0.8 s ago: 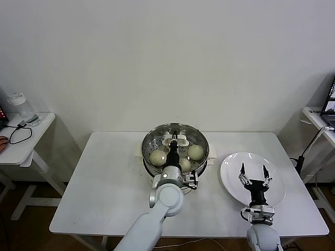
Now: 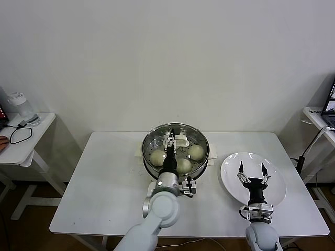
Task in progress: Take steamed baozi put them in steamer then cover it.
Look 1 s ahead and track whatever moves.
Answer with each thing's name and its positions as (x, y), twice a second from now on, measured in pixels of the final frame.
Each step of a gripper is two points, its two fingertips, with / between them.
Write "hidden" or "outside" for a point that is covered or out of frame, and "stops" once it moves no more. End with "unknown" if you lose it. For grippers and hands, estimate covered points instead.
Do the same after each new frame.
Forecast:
robot's left gripper: (173, 131)/(174, 143) (154, 126)/(162, 142) (123, 131)/(142, 143)

